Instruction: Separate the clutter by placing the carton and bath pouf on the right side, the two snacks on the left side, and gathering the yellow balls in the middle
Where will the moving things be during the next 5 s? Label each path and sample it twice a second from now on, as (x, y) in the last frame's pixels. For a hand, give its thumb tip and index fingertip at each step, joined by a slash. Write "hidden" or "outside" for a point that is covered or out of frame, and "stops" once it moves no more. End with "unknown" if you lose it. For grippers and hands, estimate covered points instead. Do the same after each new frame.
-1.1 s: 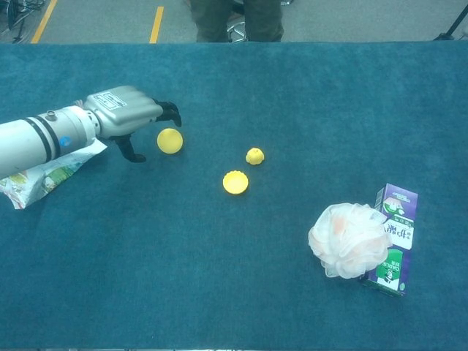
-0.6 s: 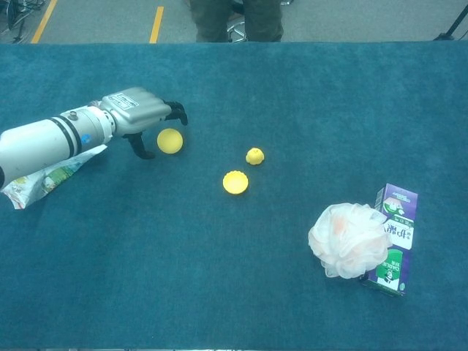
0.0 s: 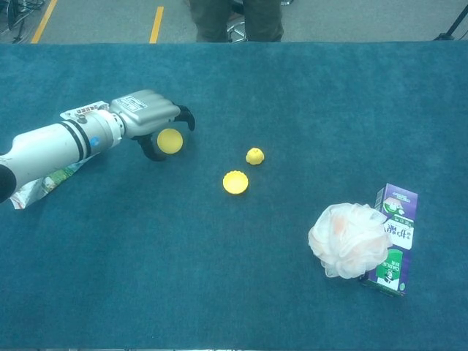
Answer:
yellow ball: (170, 141) (170, 141) (170, 142) (172, 144) (186, 151) (201, 160) (206, 165) stops
silver robot hand: (164, 158)/(192, 129) (168, 157)/(192, 135) (167, 157)/(187, 136) (168, 157)/(186, 138) (181, 165)/(199, 145) (196, 174)/(215, 154) (201, 179)/(220, 159) (204, 183)/(227, 158) (206, 169)/(238, 135) (174, 138)/(204, 99) (81, 109)/(103, 65)

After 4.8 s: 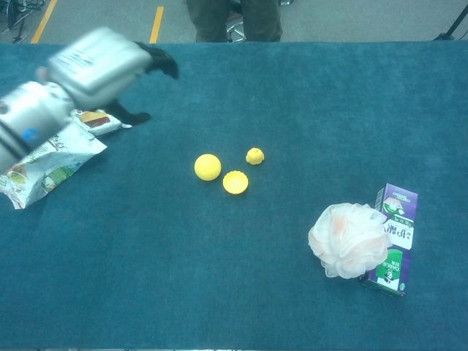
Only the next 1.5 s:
silver robot hand: (149, 117)/(176, 78) (13, 102)/(29, 52) outside outside

